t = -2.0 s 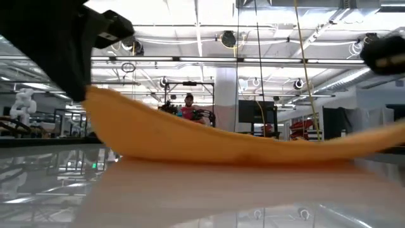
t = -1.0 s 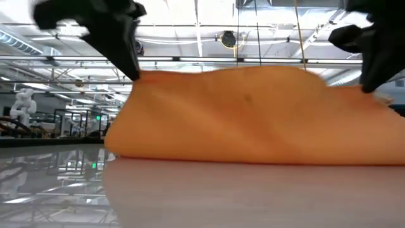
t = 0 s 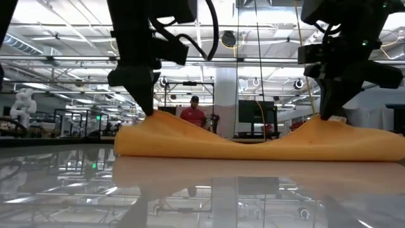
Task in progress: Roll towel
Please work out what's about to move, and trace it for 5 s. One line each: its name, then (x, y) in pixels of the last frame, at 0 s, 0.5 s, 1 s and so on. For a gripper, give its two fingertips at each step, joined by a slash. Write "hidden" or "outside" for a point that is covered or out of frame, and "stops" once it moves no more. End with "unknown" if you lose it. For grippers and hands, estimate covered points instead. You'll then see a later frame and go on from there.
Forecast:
orange towel: (259, 146) (259, 149) (259, 150) (259, 150) (259, 150) (261, 151) (267, 153) (267, 153) (263, 153) (241, 152) (234, 152)
robot's left gripper: (155, 114)/(155, 114) (164, 116)/(163, 119) (167, 116)/(167, 122) (185, 116)/(183, 118) (184, 136)/(181, 140) (184, 150)/(178, 156) (200, 132)/(194, 141) (206, 125)/(204, 130) (196, 145)/(195, 150) (205, 142)/(203, 149) (194, 136)/(189, 142)
robot's right gripper: (324, 118)/(324, 118) (326, 129)/(325, 128) (322, 129)/(317, 124) (326, 122)/(315, 122) (339, 138)/(325, 138) (350, 142)/(335, 146) (300, 138)/(286, 146) (315, 124)/(298, 124) (337, 160)/(319, 156) (269, 157)/(260, 158) (240, 133)/(236, 133)

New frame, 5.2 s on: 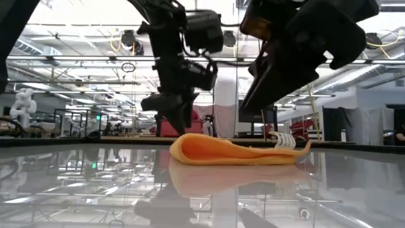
orange towel: (234, 152) (234, 152) (234, 152) (236, 153) (237, 154) (236, 156) (238, 157) (256, 159) (267, 157) (269, 153) (266, 151)
robot's left gripper: (192, 127)/(186, 134) (196, 125)/(187, 131) (202, 110)/(189, 121) (189, 137)/(175, 156) (199, 139)/(186, 159) (198, 164)/(191, 181) (184, 188)/(184, 189) (204, 163)/(204, 163) (207, 146)/(207, 146) (200, 128)/(205, 117) (211, 101)/(208, 79)
robot's right gripper: (249, 108)/(244, 110) (289, 135)/(276, 130) (318, 128)/(295, 119) (314, 149)/(290, 136) (306, 149)/(284, 136) (295, 165)/(275, 152) (299, 171)/(297, 170) (348, 159)/(348, 159) (354, 148)/(353, 148) (346, 141)/(346, 141) (326, 134)/(326, 134)

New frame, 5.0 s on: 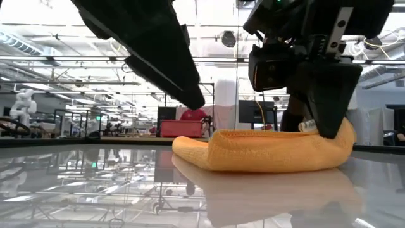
orange towel: (266, 151) (261, 146) (266, 148) (261, 149) (260, 149) (259, 153) (260, 156) (261, 155) (262, 156) (266, 158) (268, 159)
robot's left gripper: (211, 101)/(208, 79) (221, 131)/(226, 126) (217, 129)/(229, 127) (237, 109)/(249, 98) (256, 104)/(263, 106) (250, 128)/(251, 133) (244, 159)/(247, 169) (241, 172)/(241, 172) (246, 172)/(246, 172) (256, 166)/(256, 166) (257, 161)/(257, 161)
robot's right gripper: (326, 134)/(326, 134) (306, 132)/(306, 132) (325, 149)/(325, 149) (315, 156)/(315, 156) (313, 155)/(313, 155) (308, 156)/(308, 156) (307, 153)/(307, 153) (307, 106)/(301, 123) (341, 65)/(312, 77) (355, 130)/(326, 127) (362, 171)/(329, 163)

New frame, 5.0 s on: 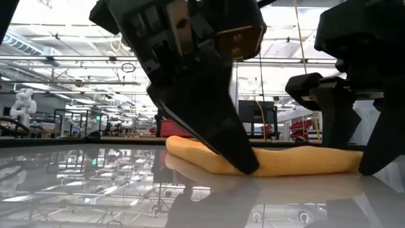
orange towel: (268, 159) (277, 155) (281, 152) (284, 150) (288, 147) (285, 146) (283, 145) (280, 145) (276, 145) (272, 144) (268, 144)
robot's left gripper: (257, 161)/(257, 161) (255, 145)/(255, 145) (254, 136)/(254, 135) (261, 129)/(262, 127) (259, 132)/(261, 130) (243, 124)/(254, 96) (248, 88)/(253, 71) (248, 131)/(261, 124) (238, 145)/(252, 141) (218, 129)/(232, 129) (243, 105)/(254, 109)
robot's right gripper: (362, 171)/(329, 163) (369, 176)/(366, 176) (395, 156)/(395, 156) (376, 135)/(376, 135) (371, 157)/(371, 158) (366, 151)/(365, 153) (349, 145)/(349, 146) (337, 142)/(337, 143) (330, 142)/(330, 143) (320, 140)/(319, 141) (313, 139)/(313, 140)

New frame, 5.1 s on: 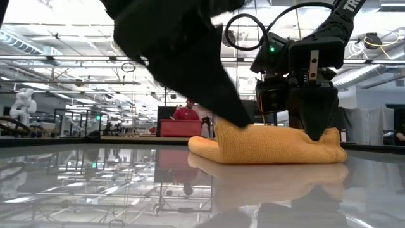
orange towel: (267, 144) (268, 150) (269, 151) (270, 151) (270, 153) (282, 152) (303, 147) (313, 146) (315, 150) stops
robot's left gripper: (245, 114)/(255, 119) (245, 152)/(253, 164) (248, 162)/(252, 166) (244, 167)/(245, 169) (242, 170)/(242, 171) (242, 171)/(242, 172) (246, 153)/(246, 153) (257, 135)/(257, 134) (248, 148)/(249, 147) (239, 166)/(240, 164) (240, 166)/(241, 164)
robot's right gripper: (313, 139)/(313, 140) (312, 140)/(312, 141) (313, 118)/(309, 132) (334, 90)/(307, 104) (340, 136)/(308, 134) (343, 173)/(316, 166) (360, 162)/(358, 163) (400, 149)/(399, 149) (402, 148)/(397, 151) outside/(397, 165) (394, 101)/(345, 116)

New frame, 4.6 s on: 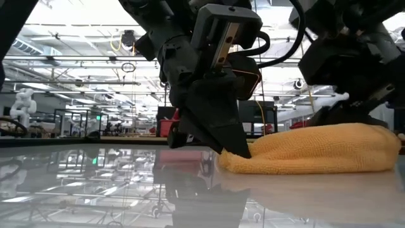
robot's left gripper: (239, 166)/(241, 164) (239, 166)/(241, 164) (239, 164)/(240, 162) (240, 163)/(241, 161) (246, 121)/(252, 99) (238, 92)/(231, 80) (256, 115)/(248, 119) (252, 144)/(251, 157) (277, 144)/(277, 144) (269, 140)/(269, 139) (253, 152)/(253, 152)
robot's right gripper: outside/(391, 163) (398, 94)/(345, 109) outside/(345, 119) outside/(351, 167) (376, 174)/(369, 173) (385, 179)/(382, 179) (392, 180)/(389, 180) (389, 179)/(387, 179) (399, 161)/(384, 161) outside/(391, 118) outside/(369, 108)

